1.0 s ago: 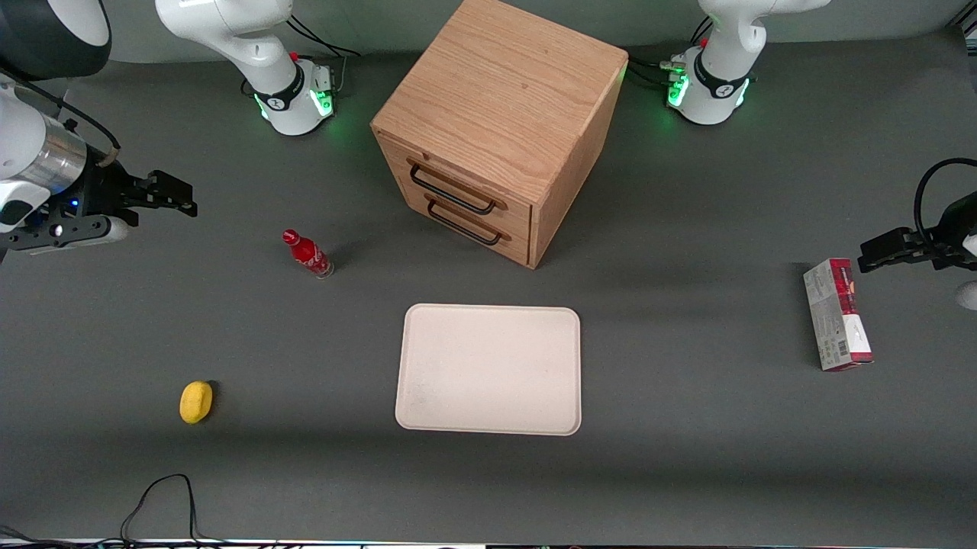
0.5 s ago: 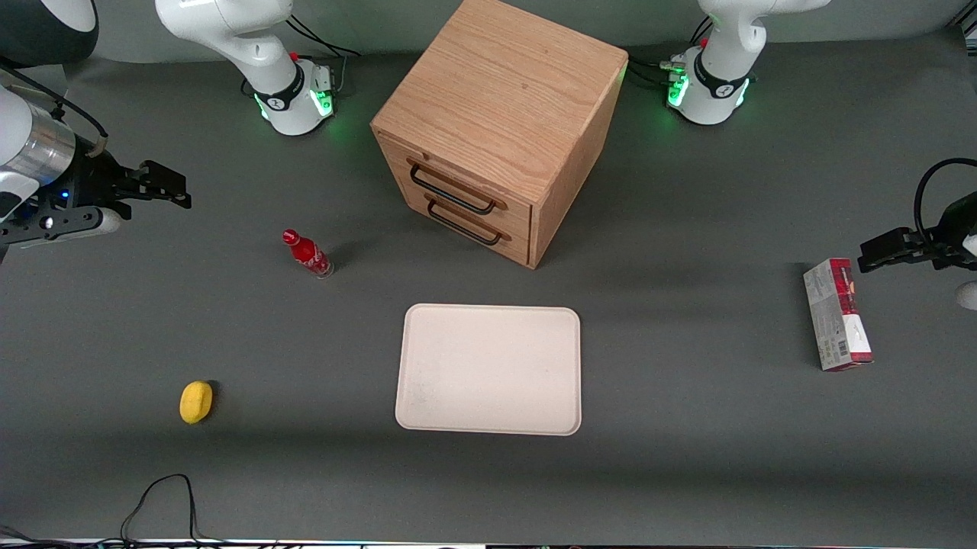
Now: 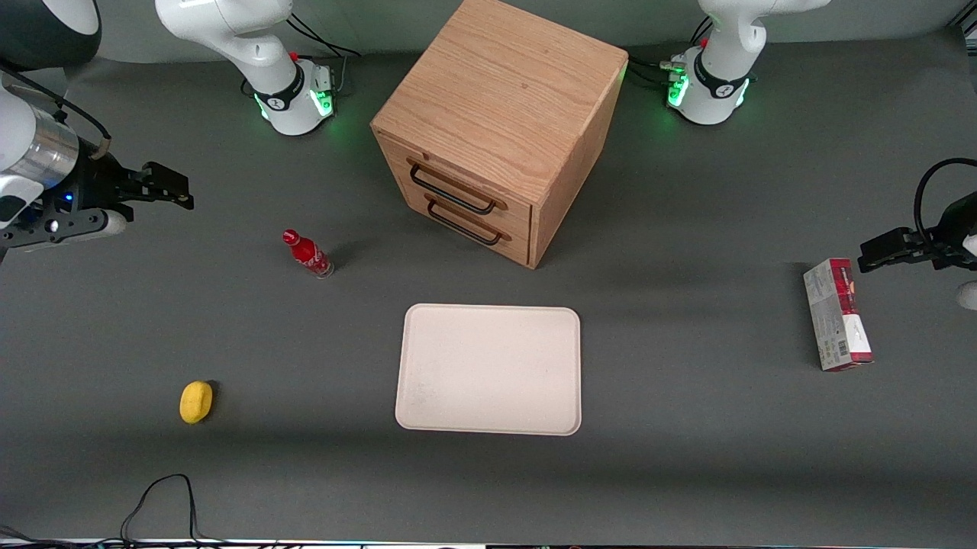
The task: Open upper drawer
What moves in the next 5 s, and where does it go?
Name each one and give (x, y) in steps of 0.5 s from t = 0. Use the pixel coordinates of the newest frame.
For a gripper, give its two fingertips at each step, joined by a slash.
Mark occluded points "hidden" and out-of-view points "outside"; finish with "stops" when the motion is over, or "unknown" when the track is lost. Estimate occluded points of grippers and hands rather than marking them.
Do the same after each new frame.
wooden upper drawer with black handle: (492, 131) (492, 131) (492, 131) (492, 131) (492, 131) (492, 131) (490, 134) (483, 144) (481, 148) (477, 152) (470, 164)
gripper: (135, 216)/(190, 204) (200, 235)/(255, 215) (360, 244)/(404, 212) (408, 242)/(437, 200) (427, 238)/(451, 195) (429, 238)/(452, 195) (431, 236)/(453, 194) (421, 247)/(444, 205) (418, 249)/(441, 208) (419, 252)/(442, 211) (411, 267)/(435, 228)

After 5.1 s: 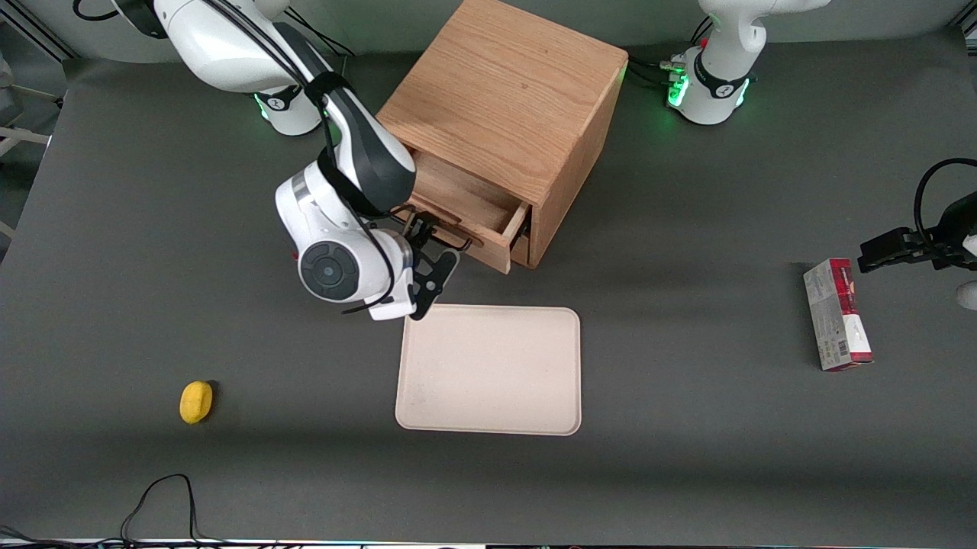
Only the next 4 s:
wooden upper drawer with black handle: (469, 166) (457, 183) (446, 200) (435, 217) (426, 232) (419, 242) stops
gripper: (408, 270)/(432, 230) (394, 283)/(418, 244) (386, 303)/(411, 264) (374, 323)/(400, 284) (360, 341)/(388, 302) (345, 357)/(375, 319) (331, 367)/(363, 328) (284, 343)/(321, 301) (208, 257)/(258, 226)

